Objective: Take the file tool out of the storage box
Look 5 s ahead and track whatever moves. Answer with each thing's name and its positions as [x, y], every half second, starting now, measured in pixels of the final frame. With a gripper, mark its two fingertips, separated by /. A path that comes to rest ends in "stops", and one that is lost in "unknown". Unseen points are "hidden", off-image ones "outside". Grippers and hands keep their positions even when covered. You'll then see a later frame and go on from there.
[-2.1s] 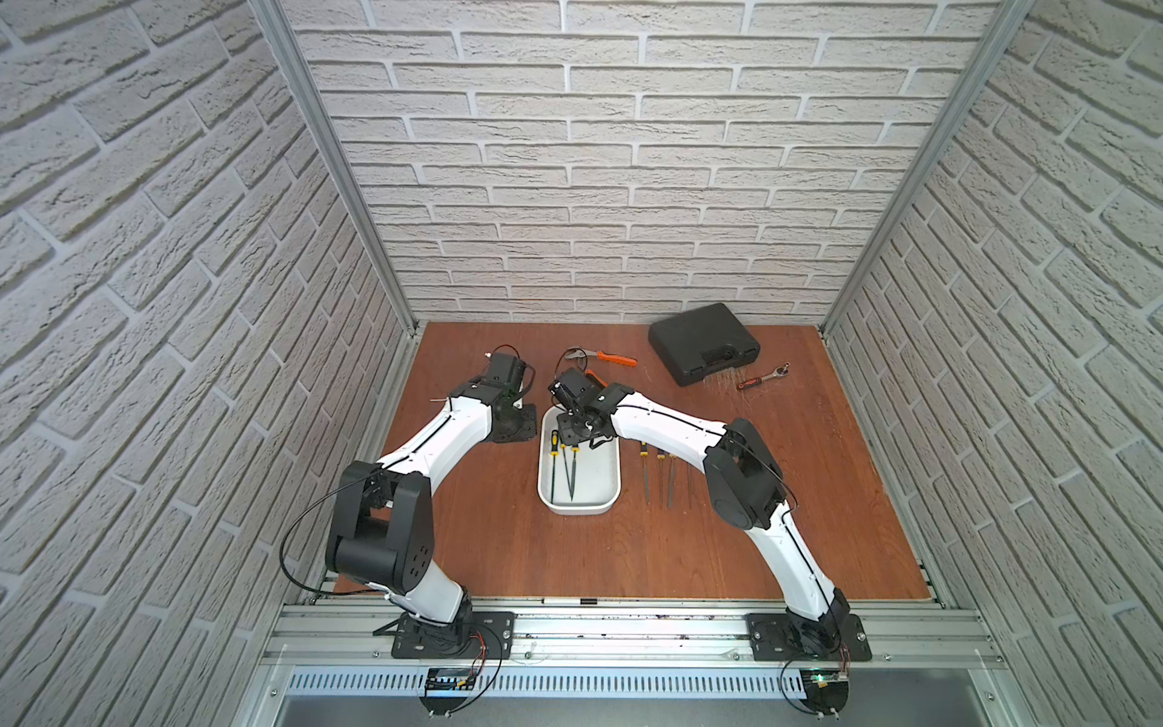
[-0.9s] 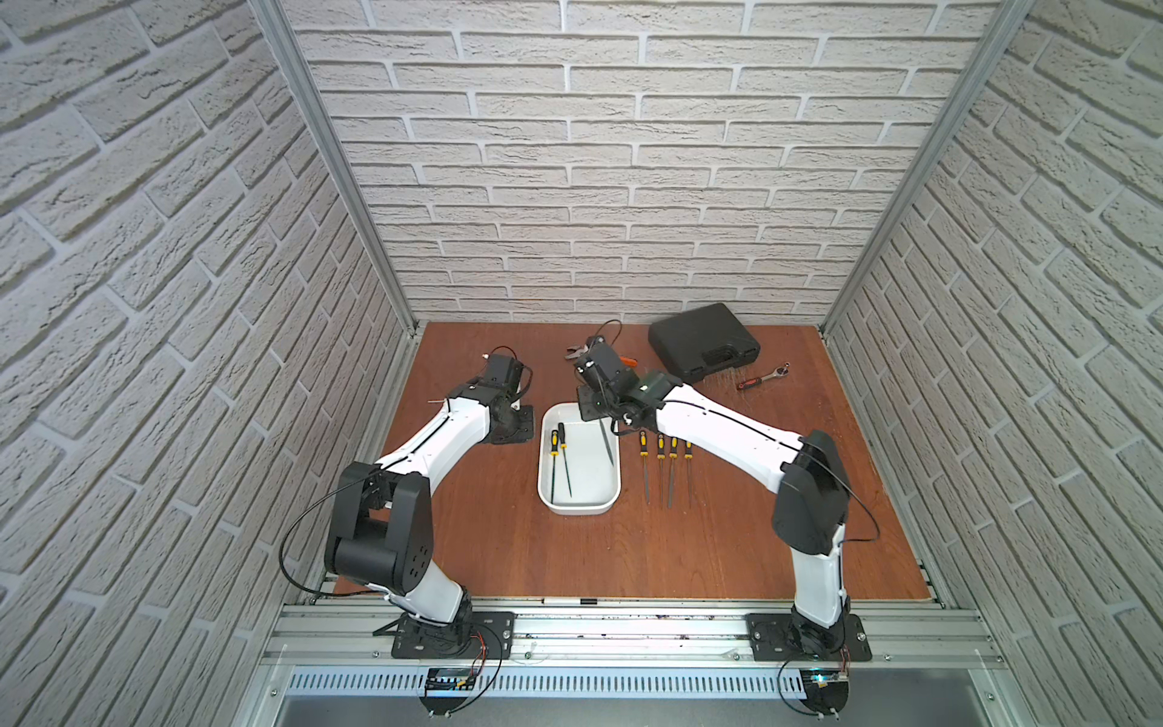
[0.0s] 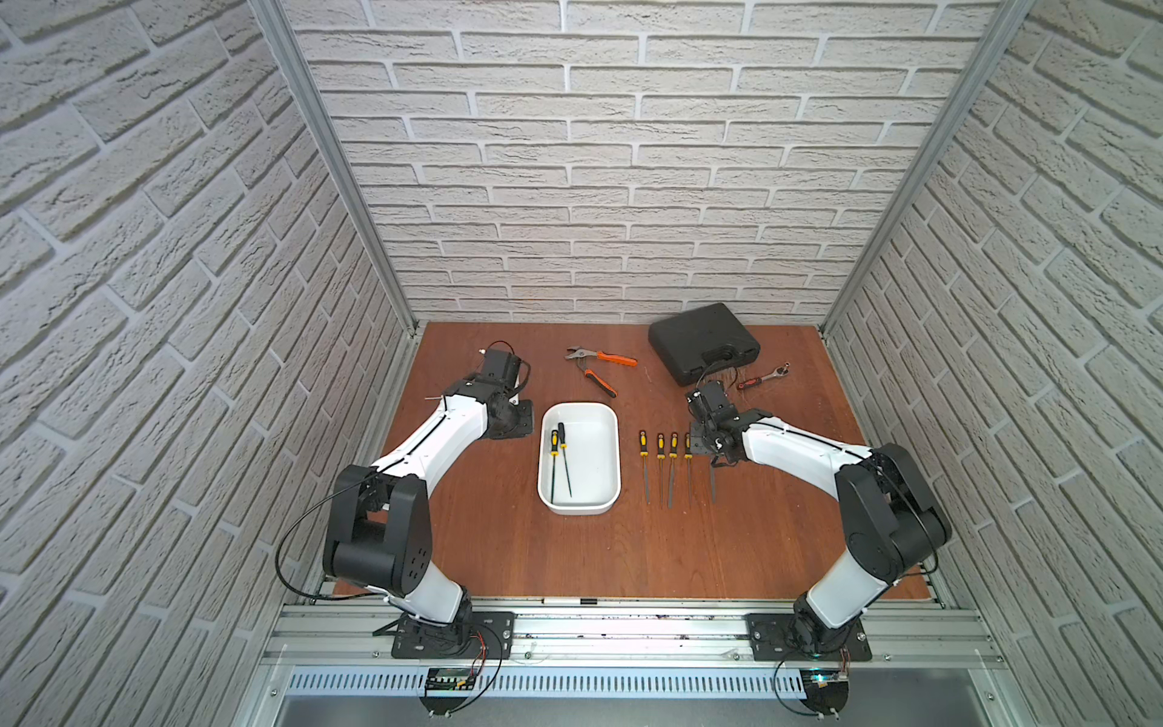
file with yellow-black handle: [565, 458] [565, 458] [565, 458] [565, 458] [565, 458] [567, 458] [571, 457] [579, 454] [585, 450] [613, 445] [703, 453]
robot's right gripper: [705, 436]/[711, 436] [695, 444]/[701, 444] [693, 437]/[704, 438] [640, 394]/[653, 392] [562, 423]/[573, 419] [558, 432]/[569, 429] [562, 435]/[569, 433] [566, 437]/[575, 434] [571, 433]/[575, 432] [589, 398]/[593, 398] [695, 424]/[699, 425]

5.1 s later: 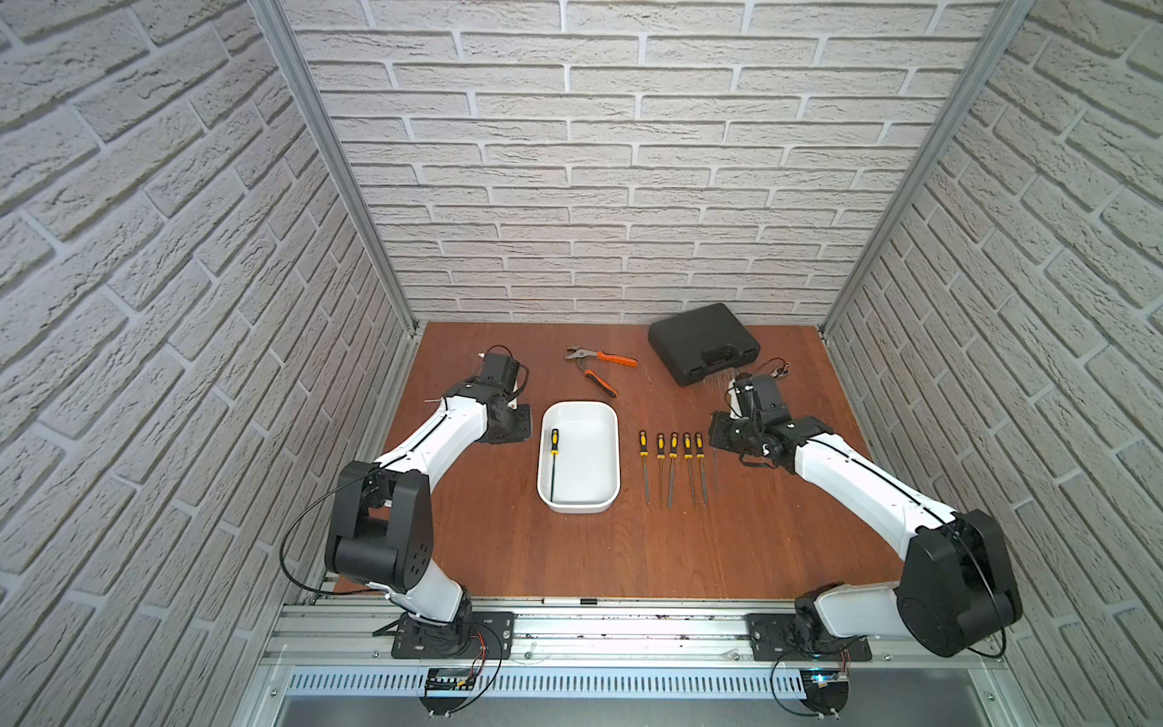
robot's right gripper: [710, 429]/[714, 431] [717, 452]/[721, 453] [710, 447]/[716, 448] [714, 440]/[729, 442] [718, 433]/[724, 433] [717, 447]/[730, 449] [711, 441]/[717, 442] [704, 440]/[719, 441] [680, 401]/[700, 401] [569, 433]/[587, 429] [548, 429]/[565, 426]

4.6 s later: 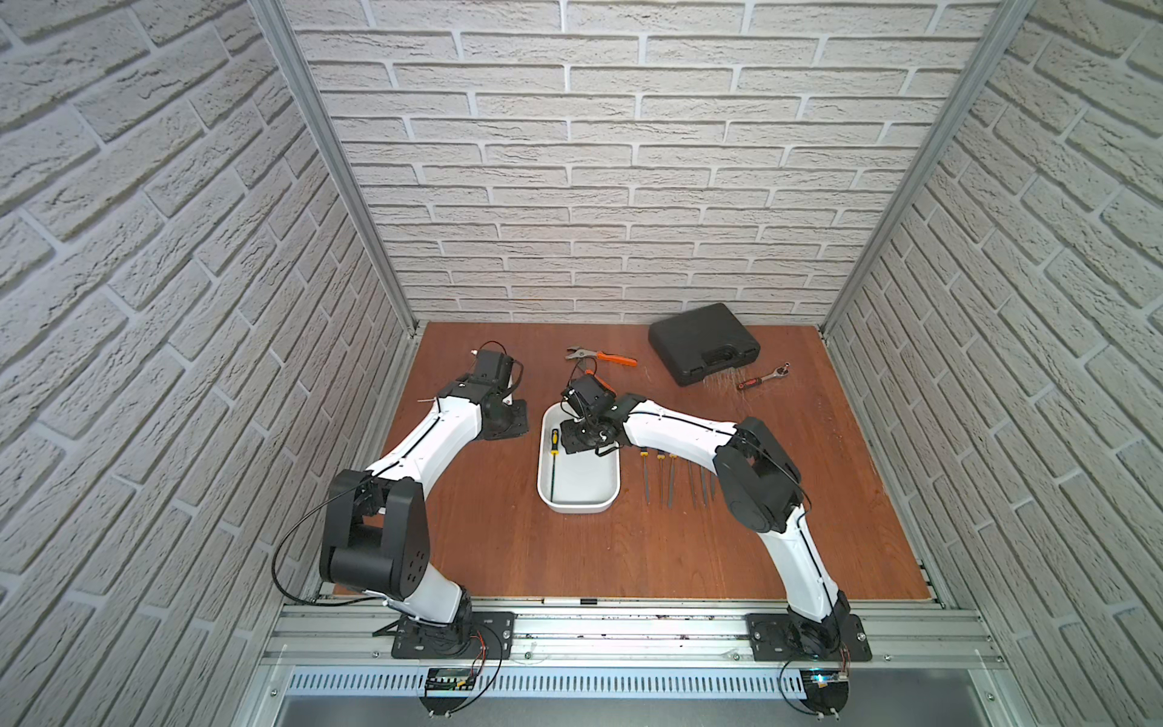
file with yellow-black handle: [554, 463] [554, 465] [559, 465] [573, 455] [640, 418] [707, 445] [728, 463] stops
robot's left gripper: [510, 426]/[520, 426] [507, 432]/[518, 432] [507, 434]/[517, 434] [506, 435]/[517, 435] [507, 434]/[517, 434] [510, 432]/[520, 431] [510, 432]/[520, 431] [506, 432]/[520, 431] [439, 415]/[455, 412] [431, 430]/[449, 428] [436, 421]/[466, 421]
robot's right gripper: [564, 437]/[583, 434] [549, 434]/[566, 431] [551, 438]/[563, 436] [556, 439]/[561, 438] [622, 383]/[627, 383] [722, 433]/[728, 434] [727, 440]/[733, 441] [719, 439]/[737, 442] [739, 393]/[784, 400] [756, 431]/[802, 434] [740, 427]/[783, 428]

